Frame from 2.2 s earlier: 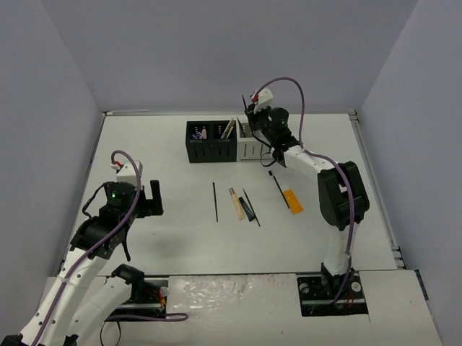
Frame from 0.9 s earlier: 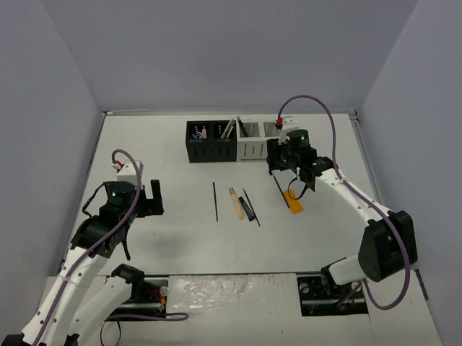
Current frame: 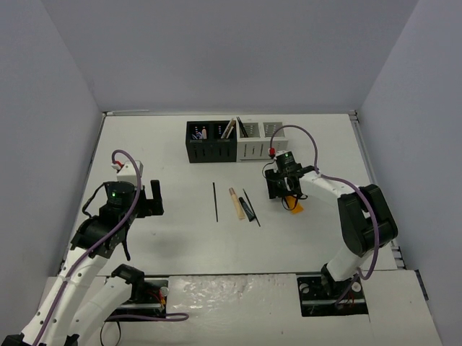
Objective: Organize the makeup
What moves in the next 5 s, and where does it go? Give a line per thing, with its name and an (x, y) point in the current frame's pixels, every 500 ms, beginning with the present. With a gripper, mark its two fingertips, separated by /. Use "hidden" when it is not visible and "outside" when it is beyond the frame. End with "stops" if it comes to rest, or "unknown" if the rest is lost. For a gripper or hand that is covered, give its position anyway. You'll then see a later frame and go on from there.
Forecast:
black eyebrow comb brush: (279, 190) (279, 189) (274, 198) (266, 213) (263, 215) (261, 214) (260, 169) (257, 106) (249, 119) (244, 128) (243, 129)
robot's right gripper: (272, 196)/(282, 194) (275, 195)/(286, 193) (274, 192)/(275, 192) (264, 215)/(266, 215) (258, 209)/(262, 208) (256, 201)/(257, 201) (254, 157)/(255, 157) (258, 95)/(259, 95) (242, 111)/(243, 110) (242, 122)/(246, 120) (250, 133)/(259, 129)

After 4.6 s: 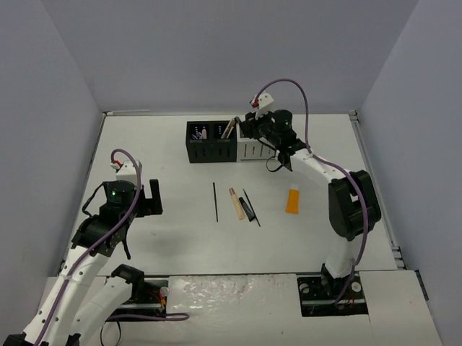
slim black makeup brush: (251, 208) (251, 208) (251, 208) (251, 208) (254, 207) (262, 204) (258, 147) (249, 113) (245, 119) (245, 125) (245, 129)
robot's left gripper: (129, 199)/(158, 198) (129, 199)/(159, 198) (129, 199)/(159, 198) (129, 199)/(159, 198) (129, 199)/(159, 198) (129, 199)/(159, 198) (130, 199)/(159, 199) (132, 200)/(161, 199) (136, 200)/(165, 200) (156, 198)/(181, 193) (192, 194)/(218, 193)
robot's right gripper: (244, 122)/(251, 118) (249, 165)/(258, 162) (248, 198)/(257, 195) (246, 199)/(254, 197) (248, 198)/(251, 197) (257, 193)/(258, 193) (260, 121)/(261, 120) (244, 104)/(246, 103) (243, 115)/(245, 114) (251, 116)/(265, 108) (280, 158)/(307, 153)

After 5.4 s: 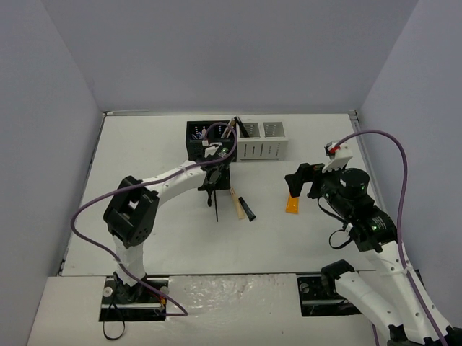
slim black makeup brush: (215, 202) (215, 202) (217, 191) (235, 141) (249, 106) (246, 114) (244, 124) (244, 129) stops
robot's left gripper: (208, 189)/(223, 188) (212, 195)/(217, 195) (211, 198)/(213, 198) (233, 119)/(234, 119) (248, 103)/(249, 103) (243, 104)/(244, 104) (246, 114)/(247, 114) (239, 124)/(247, 125) (194, 101)/(222, 104) (158, 164)/(187, 169) (144, 192)/(173, 198)
robot's right gripper: (286, 176)/(313, 171) (291, 181)/(318, 175) (291, 181)/(319, 176) (290, 182)/(318, 176) (287, 184)/(313, 177) (284, 183)/(309, 176) (282, 185)/(308, 178) (280, 185)/(305, 181) (280, 189)/(305, 194) (281, 194)/(305, 198) (285, 193)/(300, 196)

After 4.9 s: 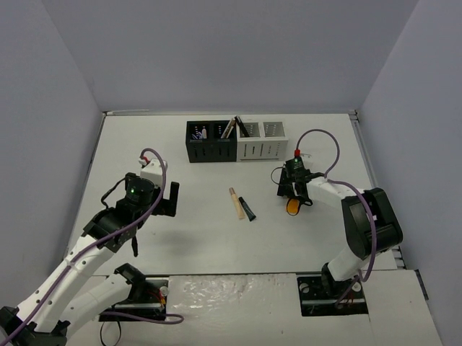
orange tube with white cap: (293, 199) (293, 171) (292, 142) (280, 115) (272, 115) (271, 118) (270, 126) (270, 133) stops
black cosmetic tube: (247, 209) (247, 209) (247, 209) (247, 209) (247, 209) (247, 209) (247, 209) (247, 209) (251, 206) (255, 203) (261, 191)
robot's right gripper: (284, 194)/(300, 197) (289, 192)/(296, 193) (288, 137)/(296, 137) (274, 104)/(282, 103) (270, 106)/(278, 105) (268, 109)/(277, 108) (266, 118)/(280, 116) (244, 140)/(261, 133) (242, 204)/(251, 199) (243, 208)/(250, 205) (256, 194)/(259, 193)

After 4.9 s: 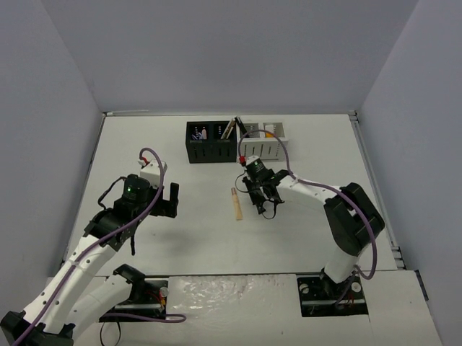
black cosmetic tube: (258, 201) (286, 125) (275, 118) (271, 127) (269, 133) (269, 133) (269, 133) hidden hidden (269, 133) (269, 133)
beige concealer tube: (237, 205) (237, 205) (237, 205) (237, 205) (237, 205) (237, 205) (237, 205) (256, 164) (270, 135) (276, 121) (277, 124)
robot's right gripper: (254, 199)/(257, 198) (281, 119)/(285, 119) (271, 114)/(274, 113) (268, 124)/(275, 123) (251, 133)/(266, 130) (231, 198)/(243, 194) (233, 199)/(240, 197) (238, 181)/(241, 180) (280, 105)/(283, 105) (272, 113)/(275, 112) (273, 115)/(279, 113)

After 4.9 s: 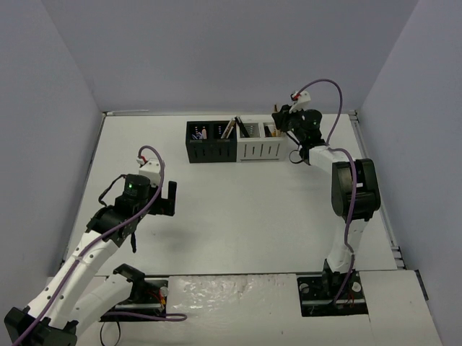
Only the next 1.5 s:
beige concealer tube: (277, 121) (275, 133) stops
robot's left gripper: (146, 195)/(173, 200) (143, 194)/(172, 199) (122, 183)/(154, 184) (97, 191)/(132, 190)
robot's right gripper: (273, 114)/(278, 113) (274, 114)/(291, 109) (314, 139)/(346, 138) (326, 165)/(359, 167)

